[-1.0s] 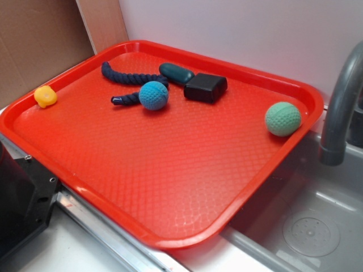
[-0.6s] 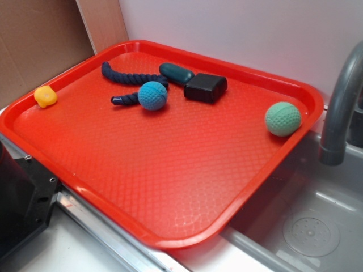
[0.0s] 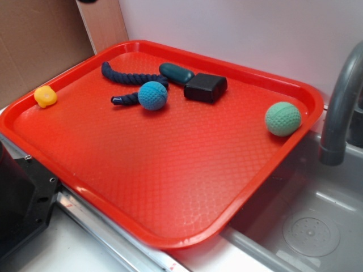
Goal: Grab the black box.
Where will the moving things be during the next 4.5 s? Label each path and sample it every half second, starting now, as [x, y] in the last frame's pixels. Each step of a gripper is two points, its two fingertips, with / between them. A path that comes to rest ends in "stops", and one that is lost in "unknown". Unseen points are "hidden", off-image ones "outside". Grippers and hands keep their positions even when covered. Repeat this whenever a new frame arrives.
black box: [205, 88] [205, 88] [205, 88] [205, 88] [205, 88] [205, 89] [204, 90] [203, 92] [216, 89] [202, 91]
robot's right gripper: outside outside [165, 13]/[164, 39] [209, 58]/[202, 85] [213, 69]/[207, 96] [204, 77]/[198, 102] [209, 90]/[201, 115] [204, 86]/[203, 110] [204, 89]/[209, 107] [192, 89]/[198, 107]

